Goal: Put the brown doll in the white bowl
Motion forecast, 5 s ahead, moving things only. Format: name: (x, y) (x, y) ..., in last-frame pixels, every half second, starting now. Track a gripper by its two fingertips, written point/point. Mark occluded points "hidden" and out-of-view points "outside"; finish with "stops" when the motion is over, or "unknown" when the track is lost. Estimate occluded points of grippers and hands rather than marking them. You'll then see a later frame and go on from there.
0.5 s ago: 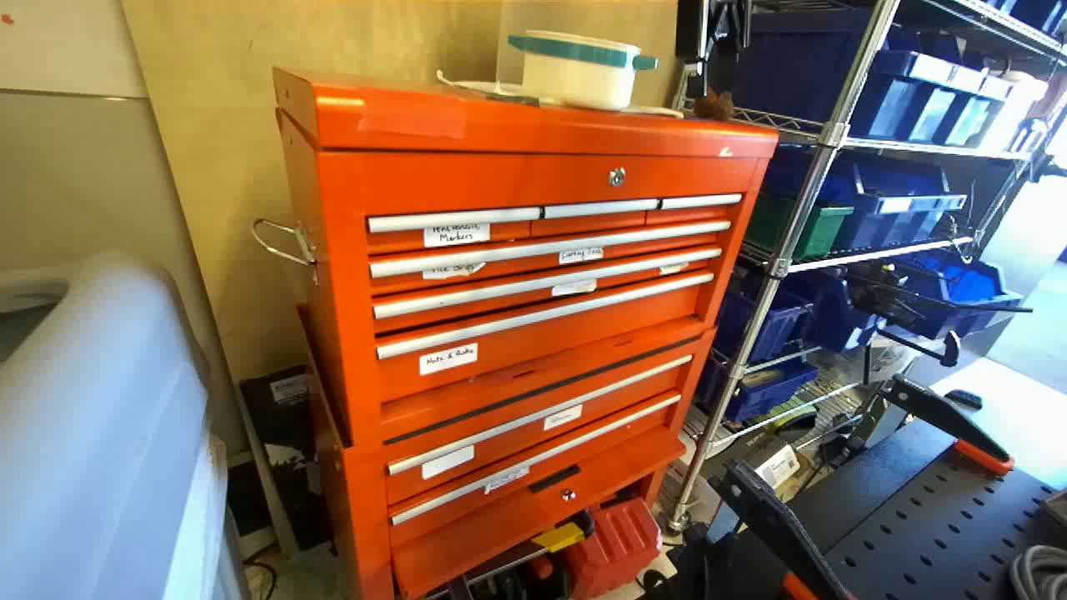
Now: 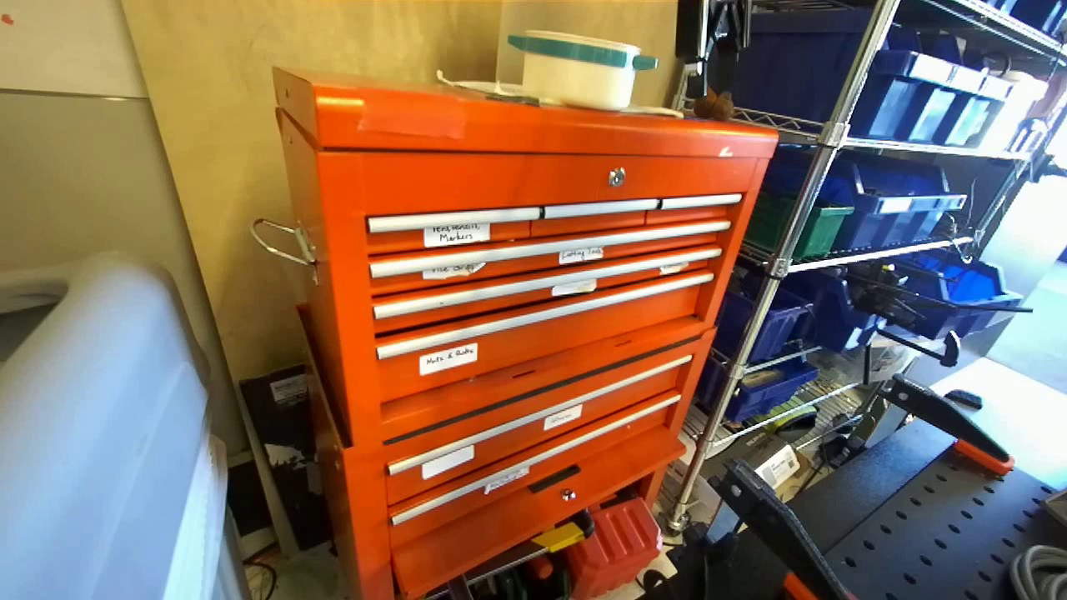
brown doll: (714, 108) (713, 106) (712, 104) (712, 102) (718, 106) (720, 107) (712, 89) (672, 50) hidden hidden hidden
robot gripper: (694, 95)/(740, 60) (690, 85)/(738, 52) (687, 76)/(736, 44) (684, 69)/(735, 40) (694, 107)/(753, 84) (692, 116)/(744, 117) (694, 98)/(722, 98) (659, 52)/(685, 55) outside outside outside

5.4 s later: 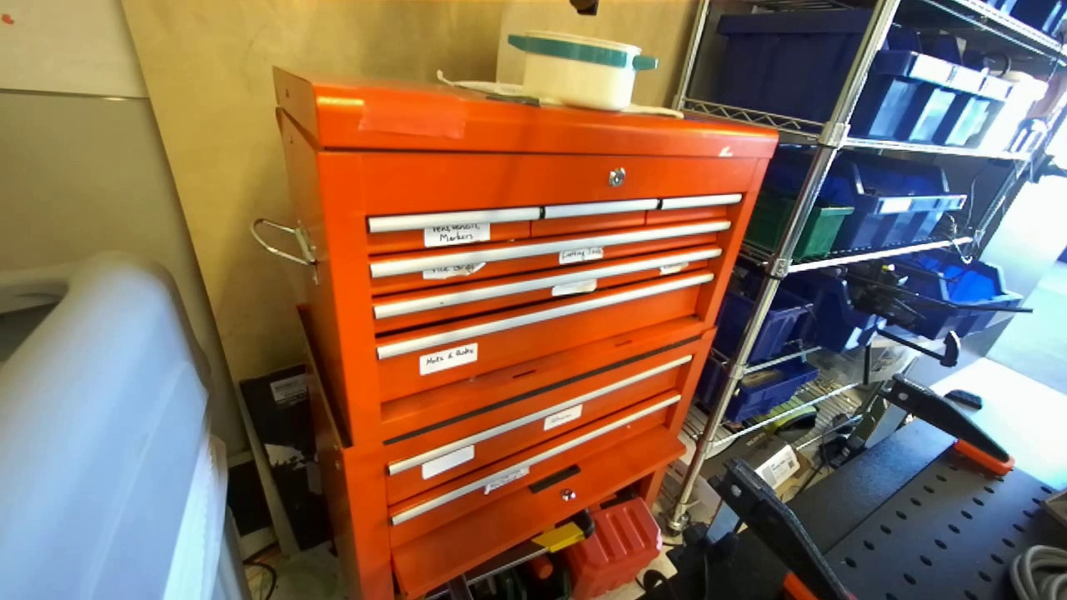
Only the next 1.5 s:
robot gripper: (580, 13)/(592, 15) (587, 38)/(600, 40) (588, 38)/(603, 40) (584, 25)/(610, 42)

